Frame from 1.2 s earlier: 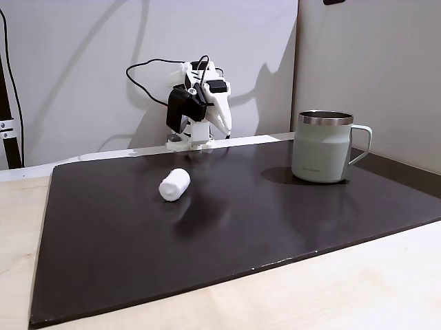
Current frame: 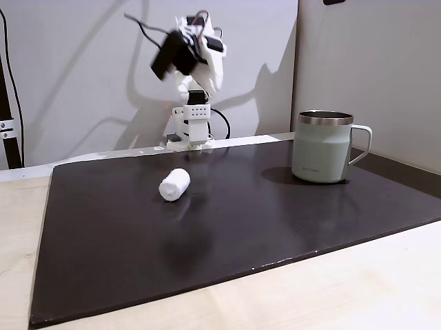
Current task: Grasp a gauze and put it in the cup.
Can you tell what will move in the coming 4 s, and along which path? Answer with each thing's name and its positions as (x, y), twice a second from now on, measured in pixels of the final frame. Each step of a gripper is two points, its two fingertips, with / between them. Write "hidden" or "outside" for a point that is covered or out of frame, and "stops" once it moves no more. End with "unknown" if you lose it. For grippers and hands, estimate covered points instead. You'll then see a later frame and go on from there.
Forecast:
white gauze roll: (174, 184) (174, 184) (174, 184) (174, 184) (169, 183) (166, 159) (204, 126) (265, 98) (326, 70)
white robot gripper: (214, 97)/(218, 91) (181, 97)/(199, 90) (166, 126)/(193, 127) (160, 161)/(189, 167) (159, 178)/(182, 183) (160, 158)/(179, 162) (197, 126)/(215, 129) (256, 98)/(275, 99) (316, 70)/(335, 69)

